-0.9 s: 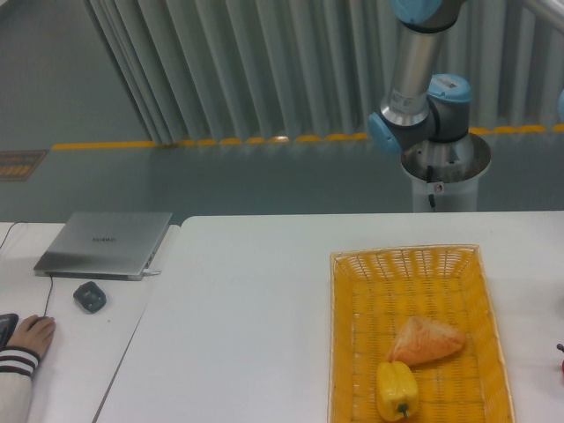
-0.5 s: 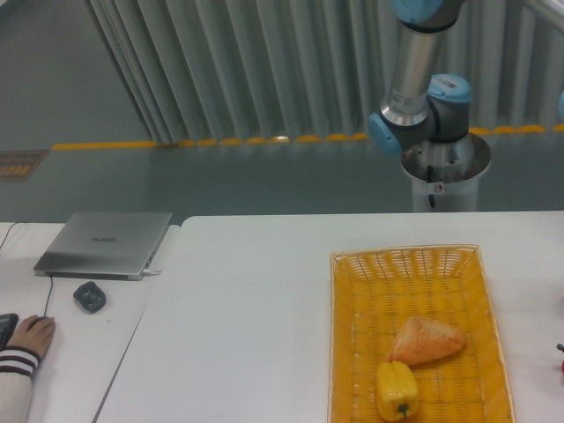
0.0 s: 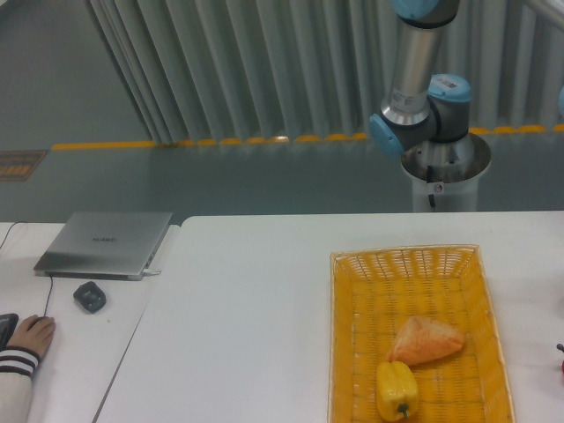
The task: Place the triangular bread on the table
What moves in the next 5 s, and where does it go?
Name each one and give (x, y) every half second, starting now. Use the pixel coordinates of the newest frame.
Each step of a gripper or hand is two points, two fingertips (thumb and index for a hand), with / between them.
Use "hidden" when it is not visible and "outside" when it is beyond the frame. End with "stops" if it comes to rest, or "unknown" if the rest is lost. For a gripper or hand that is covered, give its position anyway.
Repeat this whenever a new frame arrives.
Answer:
triangular bread: (425, 341) (425, 341) (425, 341) (425, 341) (425, 341) (425, 341) (424, 342) (425, 344) (439, 337) (476, 318) hidden
human hand: (18, 326)/(35, 316) (18, 326)/(35, 316) (18, 324)/(34, 316) (17, 323)/(31, 315) (16, 323)/(28, 315) (16, 323)/(28, 315) (16, 322)/(29, 314) (14, 322)/(27, 314) (11, 324)/(23, 315) stops
gripper: outside outside (513, 287)/(481, 255) (449, 315)/(421, 283) (435, 333)/(409, 299) (431, 359)/(406, 323) (427, 362)/(406, 331) (421, 359)/(408, 339) (421, 344)/(410, 329) (471, 314)/(456, 302) outside

